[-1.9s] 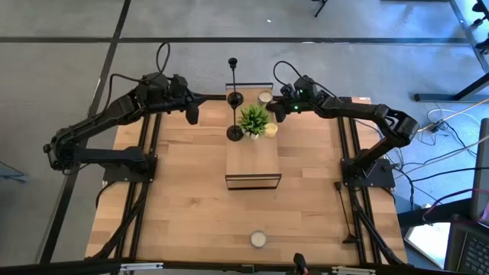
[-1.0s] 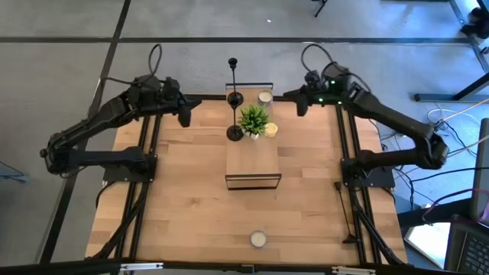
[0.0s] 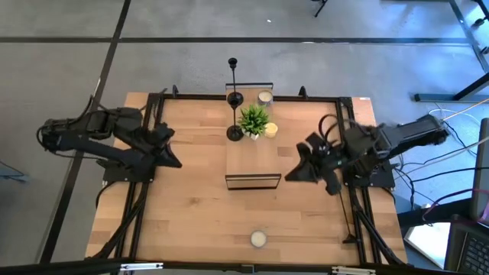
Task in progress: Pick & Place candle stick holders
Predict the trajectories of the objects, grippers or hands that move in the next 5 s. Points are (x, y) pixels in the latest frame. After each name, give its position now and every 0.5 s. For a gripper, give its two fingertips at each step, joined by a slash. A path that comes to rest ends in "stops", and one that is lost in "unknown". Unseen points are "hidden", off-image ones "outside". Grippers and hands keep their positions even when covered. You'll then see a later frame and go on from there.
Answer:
black candlestick holder: (345, 215) (345, 215) (345, 215) (345, 215) (345, 215) (345, 215) (344, 216) (333, 212) (314, 205) (292, 189) (264, 189)
robot's left gripper: (182, 167)/(182, 167) (196, 194)/(196, 194) (204, 222)/(204, 222) (205, 226)/(205, 226) (204, 227)/(204, 227) (205, 226)/(205, 226) (205, 225)/(205, 225) (206, 224)/(206, 224) (211, 216)/(211, 216) (231, 184)/(231, 184) (242, 174)/(241, 176)
robot's right gripper: (285, 179)/(285, 179) (294, 227)/(294, 227) (336, 220)/(336, 220) (339, 218)/(350, 214) (342, 221)/(352, 218) (339, 221)/(349, 219) (342, 220)/(345, 219) (338, 225)/(339, 224) (317, 232)/(317, 232) (288, 187)/(288, 186) (253, 198)/(253, 197)

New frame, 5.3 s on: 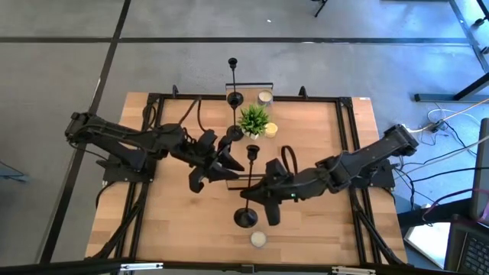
black candlestick holder: (248, 188) (245, 183) (242, 181) (237, 172) (233, 160) (235, 152) stops
robot's left gripper: (244, 170)/(239, 176) (250, 178)/(245, 186) (249, 180)/(246, 184) (243, 177)/(243, 177) (242, 161)/(242, 161) (241, 148)/(241, 149) stops
robot's right gripper: (241, 194)/(241, 194) (237, 185)/(237, 185) (234, 185)/(234, 184) (236, 197)/(237, 191) (245, 197)/(246, 186) (250, 187)/(254, 176) stops

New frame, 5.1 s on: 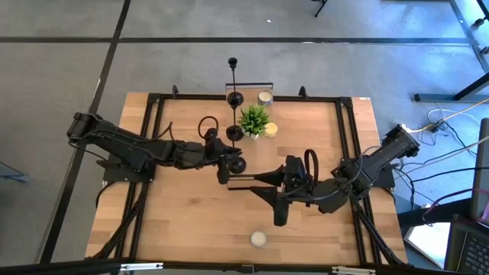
robot's left gripper: (242, 151)/(242, 153) (242, 151)/(243, 156) (236, 151)/(238, 158) (213, 162)/(214, 169) (209, 200)/(209, 207) (225, 231)/(226, 237) (220, 255)/(220, 261) (215, 258)/(214, 265) (213, 261)/(213, 266) stops
robot's right gripper: (250, 188)/(255, 177) (250, 187)/(254, 176) (249, 185)/(254, 174) (252, 196)/(256, 185) (275, 223)/(279, 212) (286, 256)/(288, 242) (264, 267)/(267, 253) (259, 249)/(266, 231) (256, 253)/(264, 237) (252, 246)/(262, 231) (252, 244)/(263, 231)

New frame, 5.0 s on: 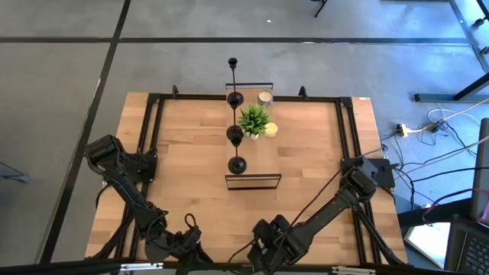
robot's right gripper: (252, 244)/(263, 231) (254, 245)/(265, 233) (254, 244)/(266, 230) (258, 246)/(272, 233) (255, 244)/(271, 231) (254, 247)/(270, 235) stops

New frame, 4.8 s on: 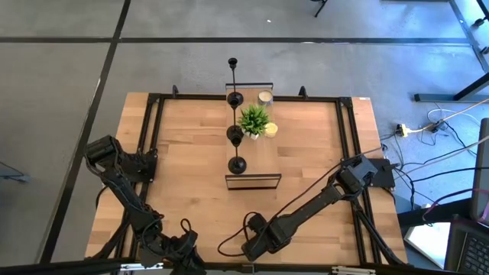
robot's right gripper: (254, 246)/(269, 234) (259, 249)/(270, 240) (261, 243)/(271, 232) (261, 237)/(269, 226) (268, 253)/(263, 231) (265, 257)/(259, 233) (266, 255)/(262, 232) (268, 254)/(263, 231) (268, 253)/(265, 230) (268, 253)/(266, 232) (271, 252)/(270, 235)

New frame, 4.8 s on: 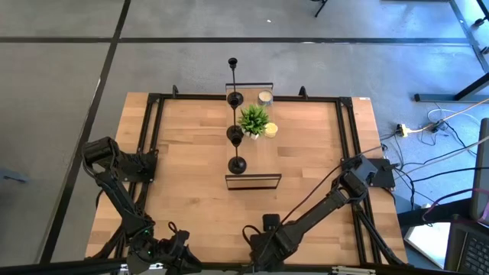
robot's left gripper: (202, 266)/(201, 271) (202, 266)/(201, 271) (202, 266)/(201, 271) (202, 265)/(201, 270) (202, 265)/(201, 270) (202, 266)/(201, 271) (215, 253)/(214, 258) (225, 247)/(224, 250) (239, 252)/(239, 252) (251, 247)/(251, 247) (251, 256)/(251, 257)
robot's right gripper: (269, 252)/(268, 235) (270, 250)/(271, 233) (267, 245)/(269, 229) (265, 246)/(266, 232) (250, 238)/(255, 224) (244, 251)/(255, 232) (267, 262)/(280, 245) (286, 272)/(291, 250) (287, 269)/(293, 248) stops

